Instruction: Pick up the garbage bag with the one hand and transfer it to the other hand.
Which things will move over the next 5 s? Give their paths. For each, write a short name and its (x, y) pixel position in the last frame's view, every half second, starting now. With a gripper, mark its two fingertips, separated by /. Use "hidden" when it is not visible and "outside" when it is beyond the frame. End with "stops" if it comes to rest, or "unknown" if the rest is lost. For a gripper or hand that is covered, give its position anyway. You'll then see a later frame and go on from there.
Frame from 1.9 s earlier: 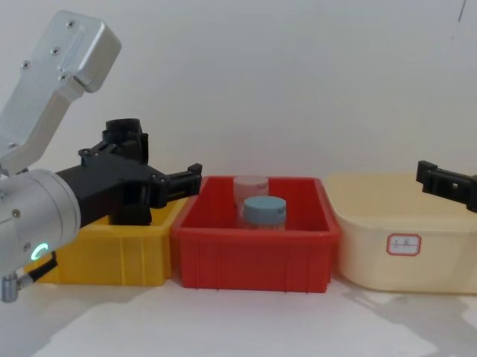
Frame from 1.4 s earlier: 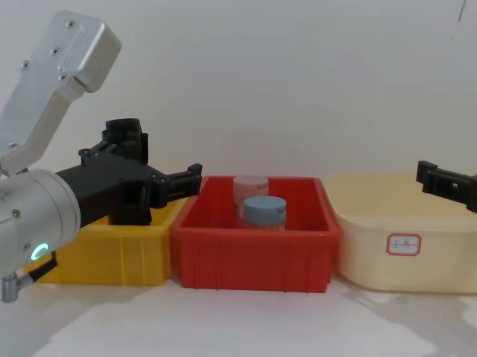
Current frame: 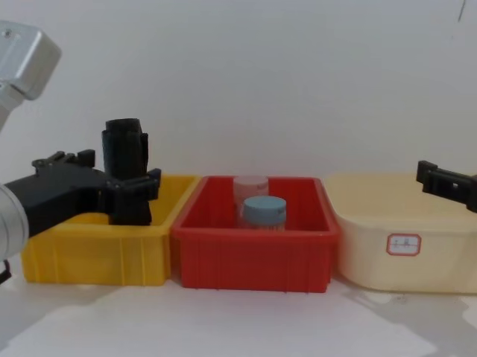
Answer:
black garbage bag roll: (127, 197) (127, 197) (127, 197) (127, 197) (126, 196) (122, 171) (138, 117) (184, 88) (237, 96) (284, 116) (304, 123)
robot's left gripper: (96, 152)/(158, 173) (80, 145)/(143, 162) (82, 149)/(143, 165) (93, 150)/(152, 163) (110, 149)/(153, 157) (114, 127)/(141, 131) (126, 55)/(149, 59) (177, 25)/(200, 28) (258, 39)/(282, 42) (298, 61)/(323, 63) (302, 62)/(326, 64)

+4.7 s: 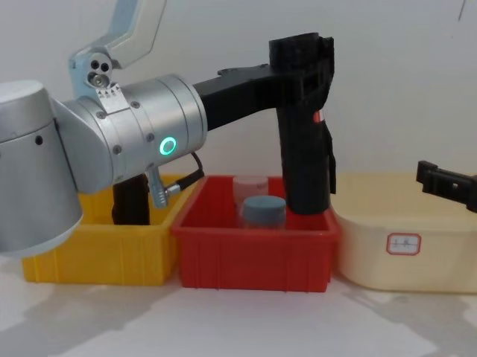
black garbage bag roll: (303, 123) (304, 123) (306, 123) (306, 123) (306, 123) (306, 123) (307, 122) (309, 116) (318, 112) (357, 117) (409, 147)
robot's left gripper: (300, 62)/(325, 64) (303, 62)/(327, 63) (304, 62)/(328, 63) (304, 62)/(328, 63) (304, 62)/(328, 63) (304, 62)/(328, 63) (304, 62)/(328, 63) (304, 61)/(329, 61) (295, 62)/(339, 63) (285, 61)/(350, 64) (285, 61)/(350, 64)
robot's right gripper: (419, 174)/outside (406, 173)/(472, 160) (362, 171)/(419, 152) (308, 171)/(359, 151) (278, 167)/(327, 148) (269, 168)/(316, 151) (273, 163)/(314, 150) (282, 149)/(311, 141) (285, 139)/(313, 133) (309, 133)/(337, 128) (381, 120)/(411, 118)

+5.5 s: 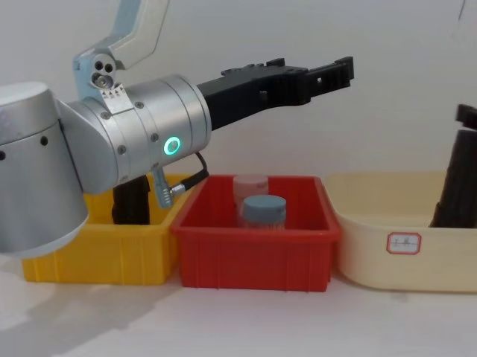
robot's left gripper: (285, 61)/(350, 64) (285, 61)/(350, 64) (285, 61)/(350, 64) (268, 56)/(333, 58) (184, 45)/(246, 48) (106, 39)/(168, 43) (85, 37)/(148, 41) (79, 37)/(142, 41) stops
robot's right gripper: (461, 112)/outside outside outside (397, 105)/(446, 92) (319, 144)/(362, 132) (274, 165)/(314, 151) (266, 174)/(305, 158) (258, 199)/(296, 177) (248, 212)/(285, 187) (246, 211)/(282, 187) (246, 217)/(280, 193)

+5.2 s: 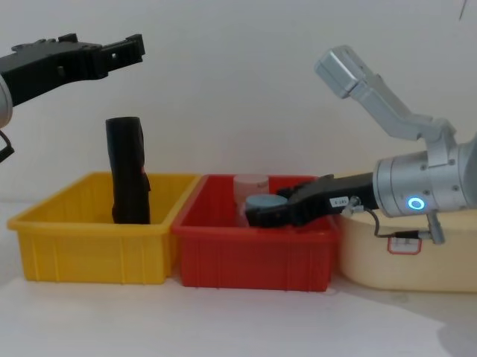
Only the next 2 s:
small jar with blue lid: (265, 232) (270, 195) (281, 149) (352, 109) (394, 149)
robot's right gripper: (247, 219)/(276, 198) (246, 207)/(270, 189) (265, 130)/(291, 115) (338, 91)/(366, 79) (378, 130)/(407, 118)

